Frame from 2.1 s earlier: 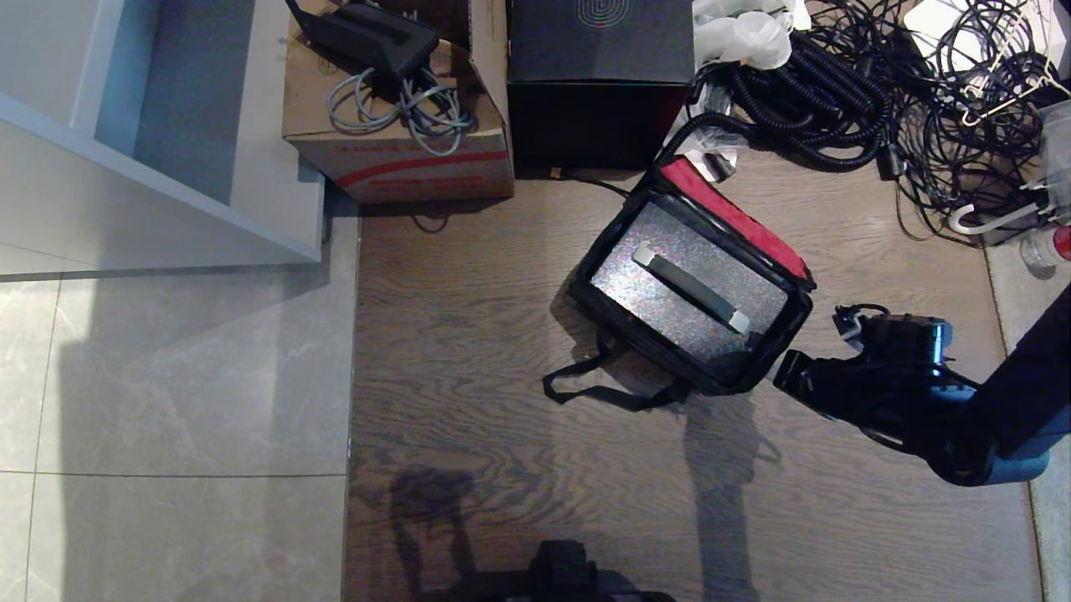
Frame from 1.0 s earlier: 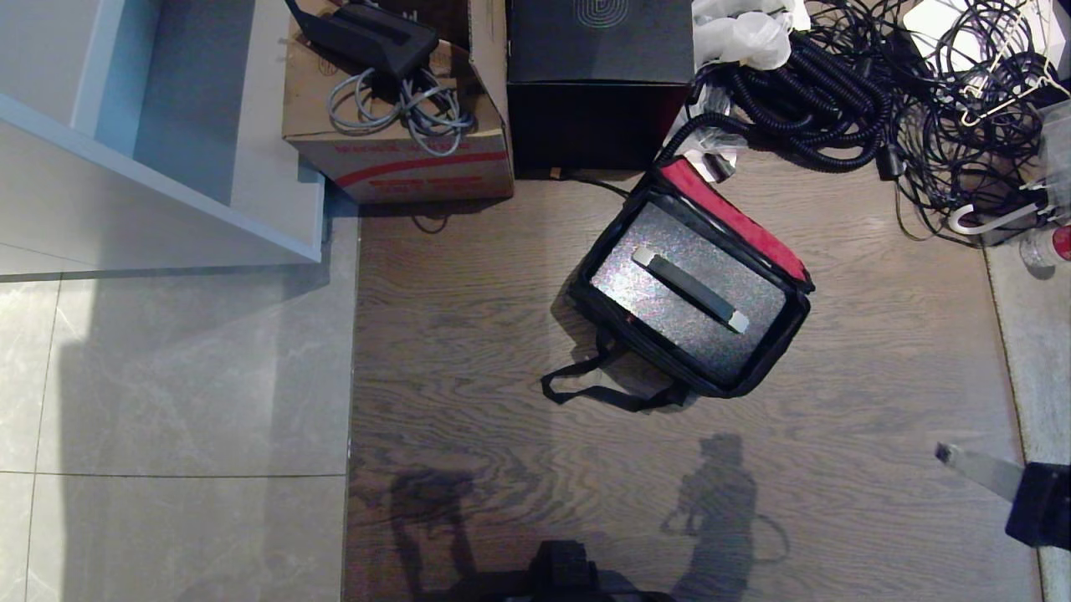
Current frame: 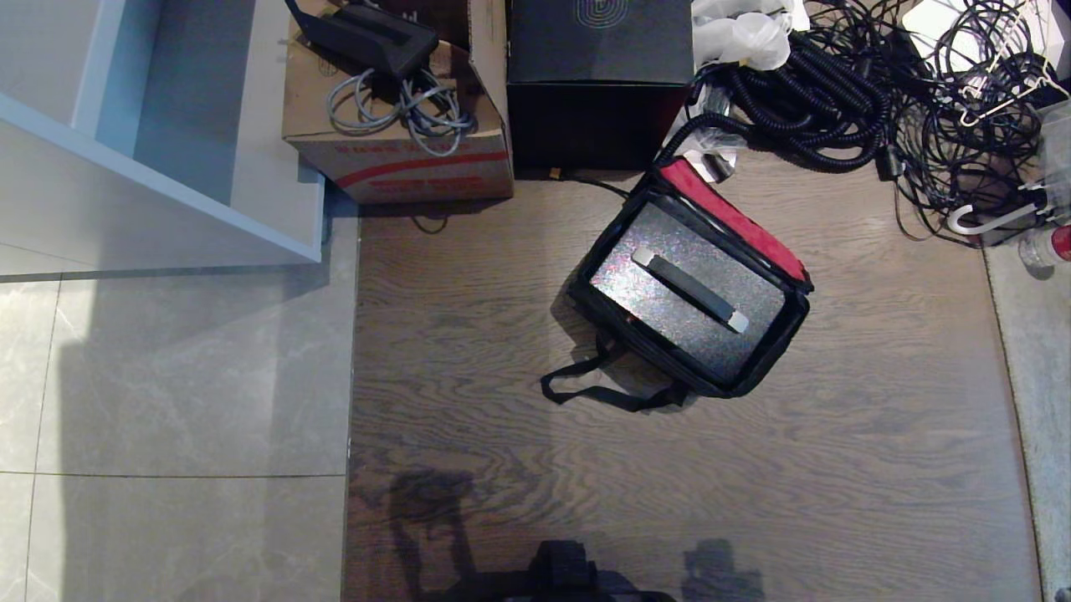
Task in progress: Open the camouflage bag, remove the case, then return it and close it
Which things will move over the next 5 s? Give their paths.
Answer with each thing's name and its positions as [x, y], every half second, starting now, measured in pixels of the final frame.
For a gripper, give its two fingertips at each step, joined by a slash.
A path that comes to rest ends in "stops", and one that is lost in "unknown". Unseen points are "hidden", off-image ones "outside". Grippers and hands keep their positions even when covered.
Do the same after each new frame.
dark bag with red lid: [686, 286] [686, 286] [686, 286] [686, 286] [686, 286] [686, 286] [686, 286] [686, 286] [682, 294] [675, 308] [674, 309]
black case with handle: [686, 293] [686, 293] [686, 293] [686, 293] [686, 293] [686, 293] [686, 293] [686, 293] [682, 300] [675, 313] [674, 314]
robot's right gripper: [1051, 594]/[1053, 593] outside outside stops

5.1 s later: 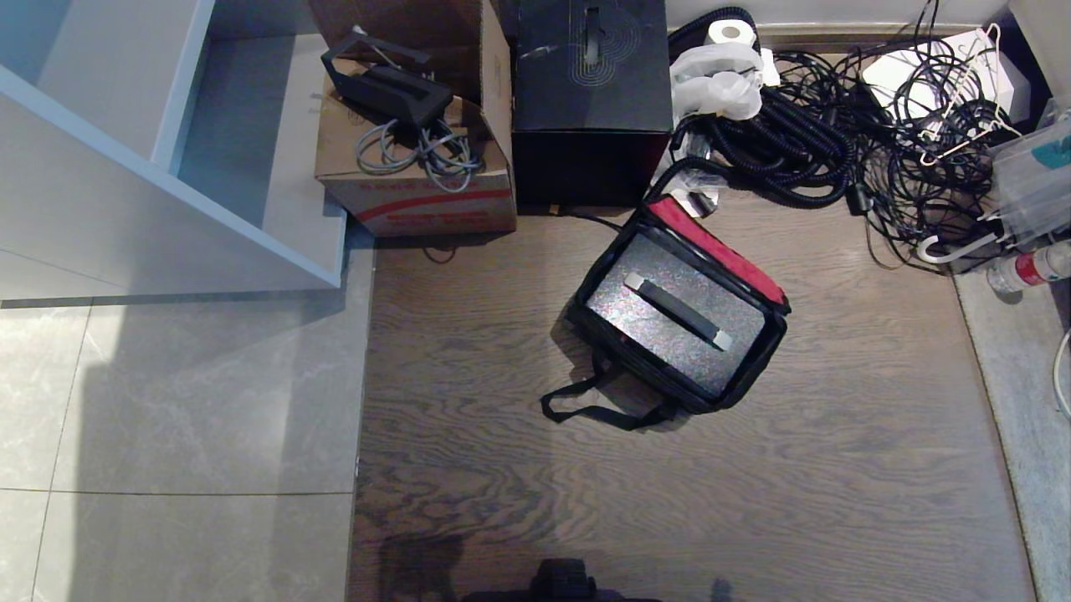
robot's right gripper: outside outside outside outside [977, 505]/[978, 505] [793, 322]/[794, 322] [698, 303]/[699, 303] [691, 327]/[692, 327] [676, 332]/[690, 324] [657, 330]/[697, 304] [672, 326]/[714, 280]

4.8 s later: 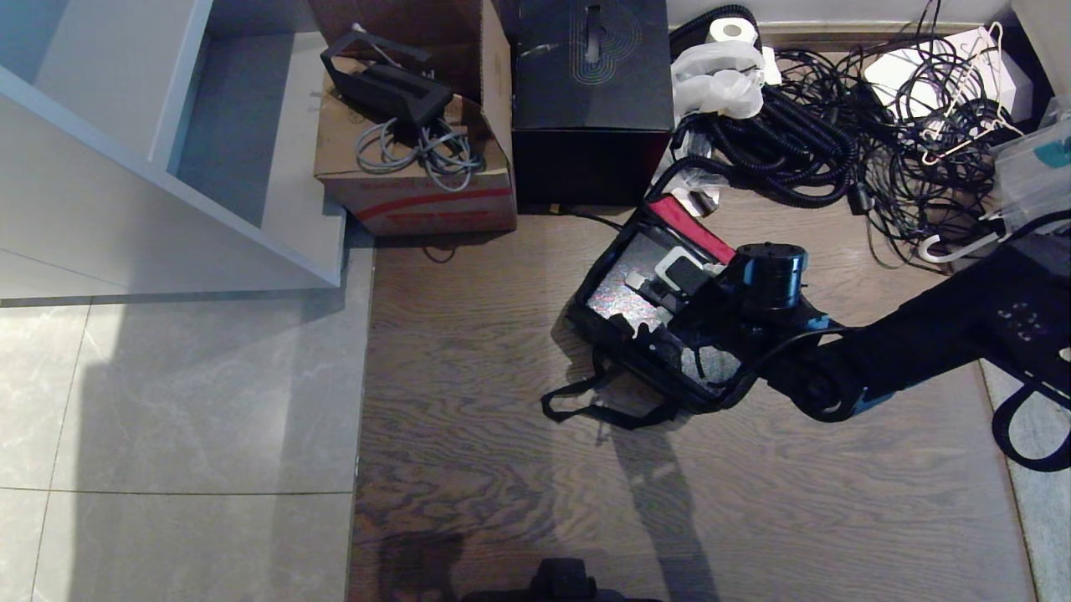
dark bag with red lid: [674, 309] [674, 309] [674, 309] [682, 305] [694, 297] [699, 293] [696, 309] [680, 341] [674, 353] [682, 348] [700, 332]
black case with handle: [674, 314] [674, 314] [674, 314] [683, 307] [696, 295] [701, 291] [698, 309] [681, 342] [675, 355] [682, 349] [700, 332]
robot's right gripper: [662, 317]/[702, 275] [678, 338]/[724, 292] [669, 332]/[718, 290] [688, 304]/[738, 264] [709, 282]/[763, 245] [714, 295]/[740, 276] [712, 310]/[716, 307] [698, 355]/[702, 352] [688, 379]/[702, 366] [682, 377]/[715, 350] [717, 341]/[762, 312]

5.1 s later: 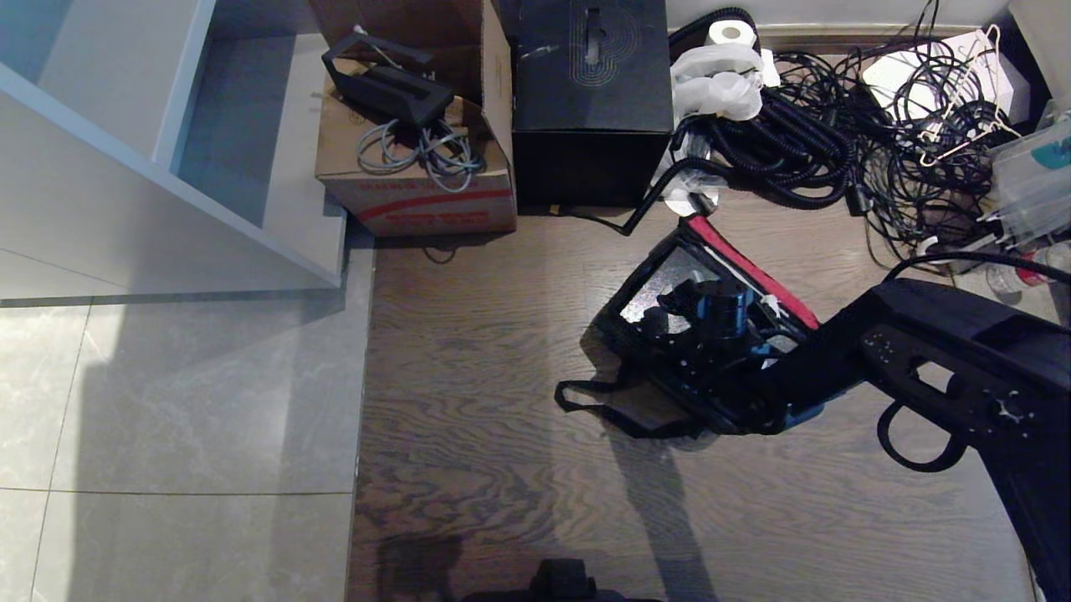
black case with handle: [705, 328] [709, 329] [712, 330] [711, 333] [711, 332] [716, 326] [722, 324] [727, 326] [728, 329] [715, 330] [759, 310]
robot's right gripper: [729, 334]/[777, 305] [735, 344]/[762, 327] [724, 359]/[728, 357] [707, 382]/[727, 367] [709, 364]/[732, 346] [742, 332]/[775, 308] [761, 341]/[794, 315] [772, 340]/[777, 337] [765, 335]/[770, 331] [752, 302]/[758, 298] [777, 261]/[785, 256]

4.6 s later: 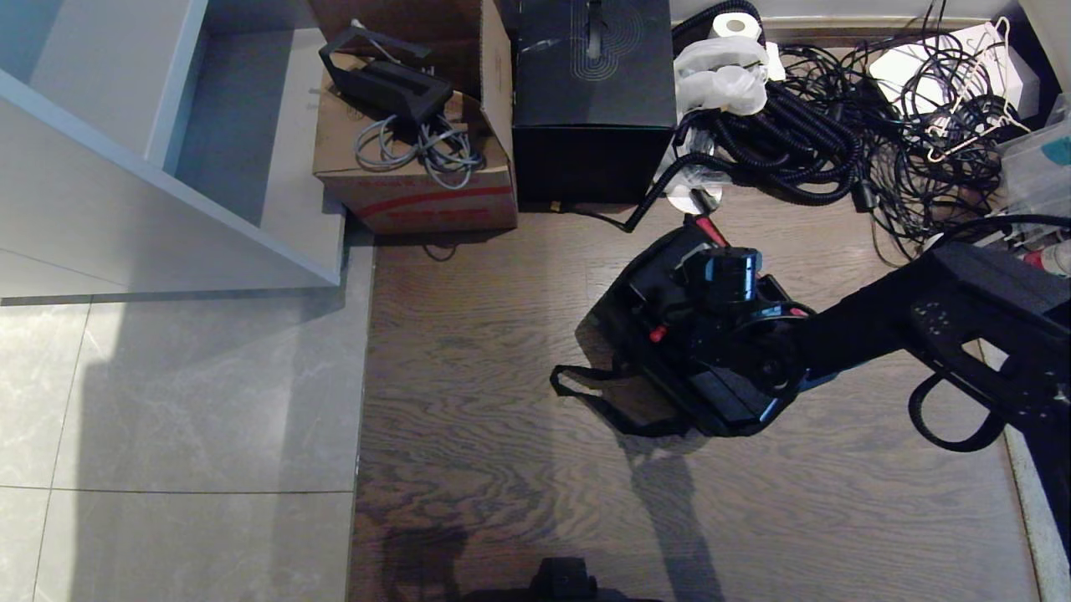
dark bag with red lid: [696, 329] [700, 324] [705, 318] [707, 316] [708, 316] [689, 331] [627, 361] stops
black case with handle: [710, 329] [771, 306] [832, 282] [883, 254] [905, 279] [845, 318] [795, 346] [792, 345] [785, 356] stops
robot's right gripper: [758, 290]/[765, 286] [782, 256]/[790, 250] [871, 232]/[881, 226] [983, 204]/[996, 197] [986, 227]/[997, 222] [897, 287]/[905, 283] [865, 320]/[873, 315] [855, 325]/[864, 320] [822, 376]/[862, 348] [801, 412]/[844, 380] [924, 426]/[926, 425]

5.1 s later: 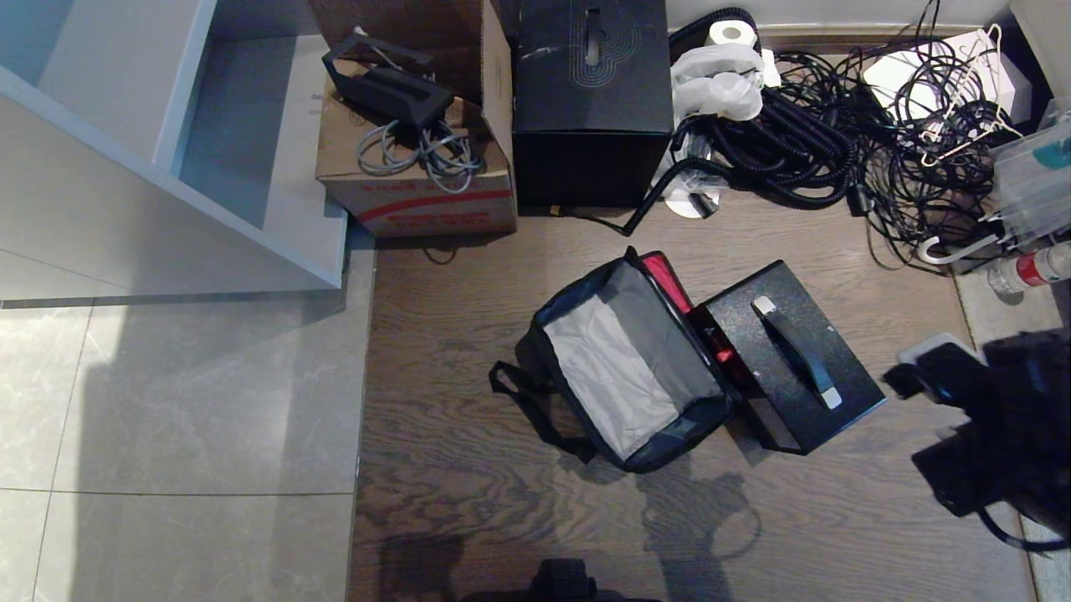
robot's right gripper: [948, 435]/[950, 434] [1048, 568]/[1051, 568] [1062, 594]/[1065, 593] outside stops

